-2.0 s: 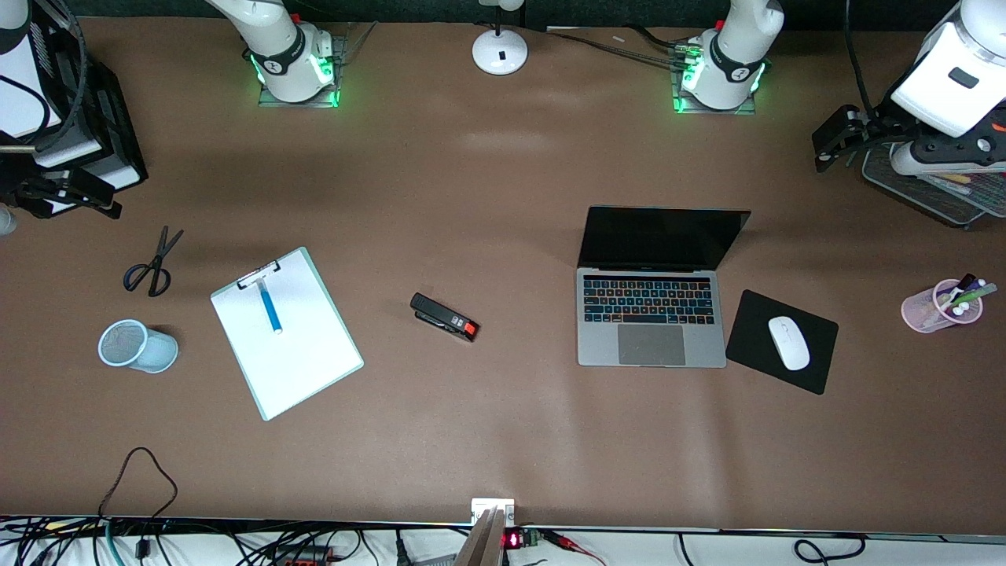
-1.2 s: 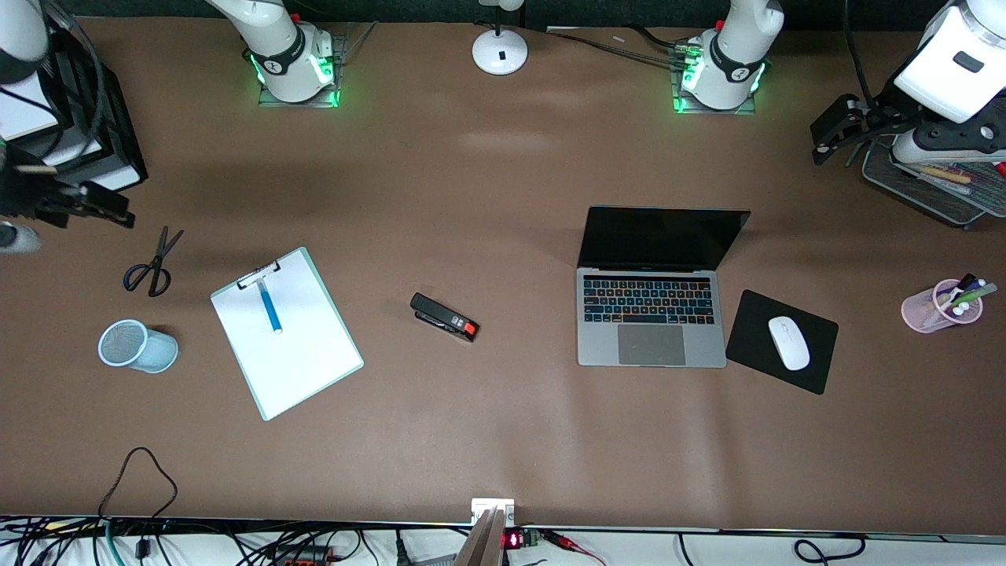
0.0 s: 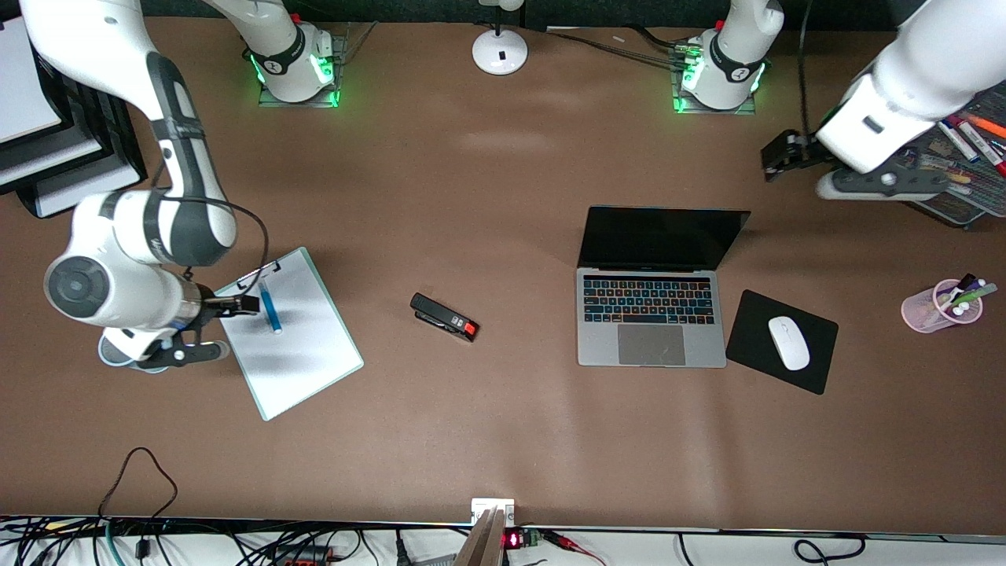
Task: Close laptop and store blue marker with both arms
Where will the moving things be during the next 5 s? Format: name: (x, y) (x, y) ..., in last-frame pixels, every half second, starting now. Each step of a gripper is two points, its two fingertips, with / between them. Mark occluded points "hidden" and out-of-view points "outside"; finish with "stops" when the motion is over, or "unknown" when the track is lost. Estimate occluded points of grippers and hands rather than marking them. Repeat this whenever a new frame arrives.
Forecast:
silver laptop: (657, 286) (657, 286) (657, 286) (657, 286) (656, 289) (654, 295) (652, 305) (652, 313) stops
blue marker: (269, 307) (269, 307) (269, 307) (269, 307) (269, 307) (269, 307) (268, 307) (265, 310) (228, 319) (171, 331) (114, 343)
robot's left gripper: (768, 176)/(830, 177) (706, 185)/(761, 185) (679, 185)/(728, 184) (673, 196)/(719, 195) (666, 210)/(712, 210) (662, 224)/(708, 224) (656, 243)/(701, 243) (651, 258)/(696, 258) (647, 283)/(690, 282) (640, 303)/(682, 302) (635, 314)/(674, 313)
robot's right gripper: (203, 316)/(251, 310) (226, 323)/(270, 312) (241, 331)/(281, 316) (250, 331)/(281, 319) (256, 330)/(282, 320) (262, 329)/(276, 324) (265, 329)/(273, 326) (265, 330)/(273, 327) (244, 348)/(252, 345) (161, 352)/(170, 347) (106, 350)/(114, 342)

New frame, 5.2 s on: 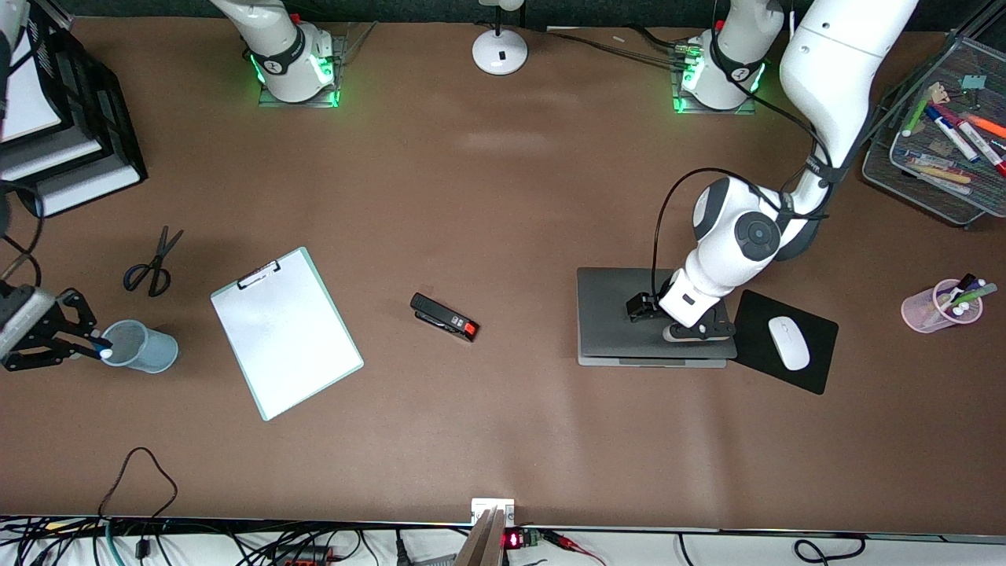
blue marker: (94, 347) (98, 332) (102, 317) (112, 318) (120, 323) (126, 332) (129, 338) (132, 341) stops
robot's left gripper: (632, 318)/(671, 316) (630, 319)/(668, 317) (643, 328)/(682, 325) (678, 322)/(720, 321) (704, 305)/(751, 306) (725, 296)/(775, 297) (745, 302)/(799, 303) (748, 303)/(804, 305) (738, 299)/(795, 302) (798, 257)/(861, 257) (844, 211)/(914, 208)
robot's right gripper: (101, 355)/(108, 346) (93, 347)/(99, 337) (107, 313)/(110, 304) (119, 306)/(121, 298) (125, 319)/(127, 311) (130, 324)/(132, 316) (133, 330)/(135, 322) (136, 333)/(138, 326) (140, 332)/(142, 324) (136, 335)/(141, 320) (114, 344)/(129, 299)

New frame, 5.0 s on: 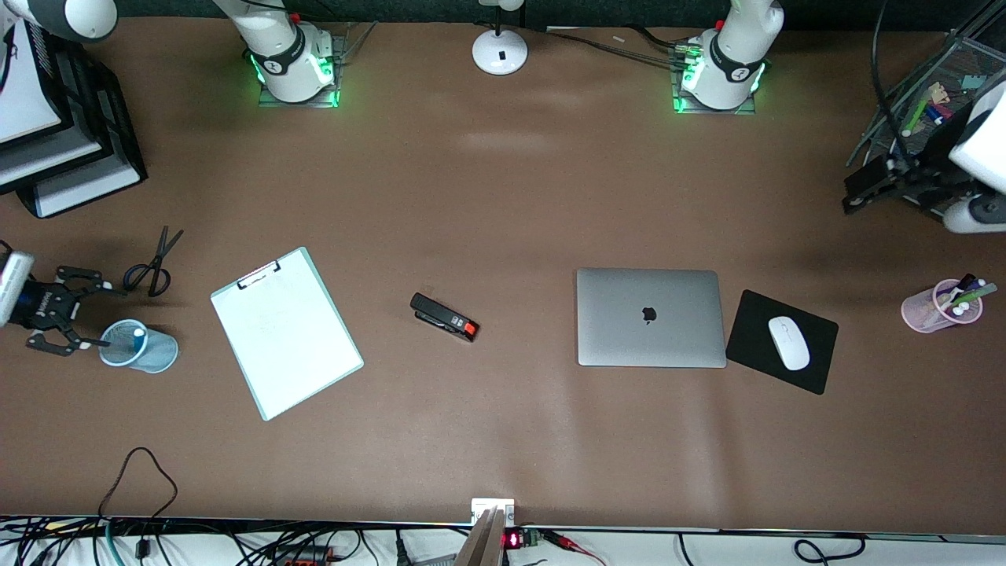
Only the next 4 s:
robot's left gripper: (846, 209)/(916, 206) (863, 174)/(935, 169) (874, 137)/(950, 132) (873, 133)/(948, 129) (864, 124)/(936, 124) (857, 139)/(928, 140) (846, 145)/(914, 147) stops
robot's right gripper: (113, 343)/(128, 298) (65, 330)/(85, 280) (57, 318)/(79, 262) (101, 320)/(129, 265) (87, 291)/(138, 252) (88, 225)/(147, 218) (27, 195)/(94, 197) (20, 199)/(85, 204) (26, 181)/(89, 185)

